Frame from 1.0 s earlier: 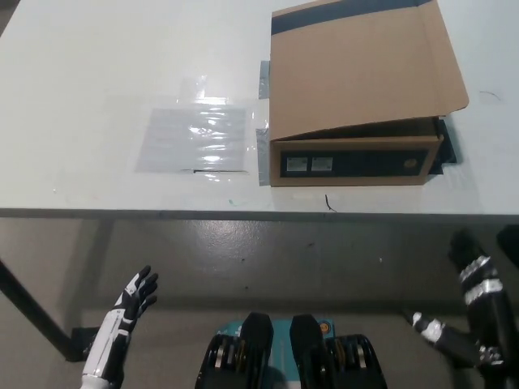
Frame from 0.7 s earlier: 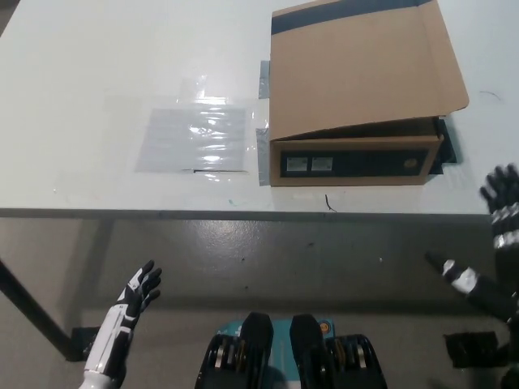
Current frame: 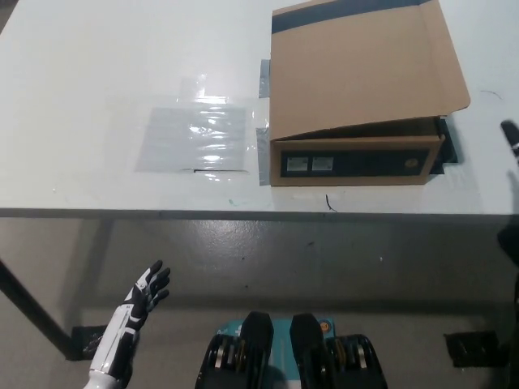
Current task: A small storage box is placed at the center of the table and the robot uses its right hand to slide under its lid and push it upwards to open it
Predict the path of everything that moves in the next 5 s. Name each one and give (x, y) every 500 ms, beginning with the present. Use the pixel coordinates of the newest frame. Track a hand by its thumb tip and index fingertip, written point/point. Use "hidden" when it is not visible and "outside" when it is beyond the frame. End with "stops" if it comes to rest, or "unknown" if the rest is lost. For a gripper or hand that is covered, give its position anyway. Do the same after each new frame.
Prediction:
brown cardboard box lid: (362, 67) (362, 67) (362, 67) (363, 63) (358, 57) (350, 48) (321, 43) (265, 48) (182, 58) (183, 64) (224, 45)
left robot hand: (137, 287)/(161, 261) (143, 289)/(167, 263) (147, 289)/(171, 263) (147, 289)/(171, 262) (147, 289)/(172, 262) (147, 289)/(172, 262) (148, 289)/(172, 262) (148, 287)/(173, 260) (150, 286)/(175, 260) (153, 282)/(178, 257) (155, 284)/(179, 259)
right robot hand: (505, 122)/(517, 109) (500, 102)/(499, 90) (473, 103)/(483, 86) (451, 102)/(462, 85) (435, 87)/(448, 72) (410, 54)/(425, 44) (351, 30)/(372, 22) (253, 36)/(273, 16) (166, 127)/(191, 112) (171, 150)/(197, 127) (196, 79)/(217, 17)

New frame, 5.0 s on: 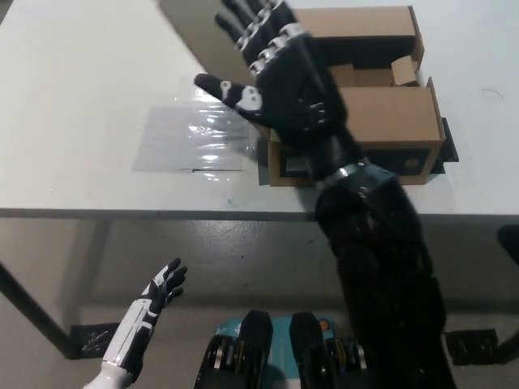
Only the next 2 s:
brown cardboard box lid: (224, 45) (191, 54) (184, 56) stops
right robot hand: (196, 79)/(217, 17) (271, 216)/(261, 51) outside (444, 323)/(478, 259) (424, 333)/(458, 279)

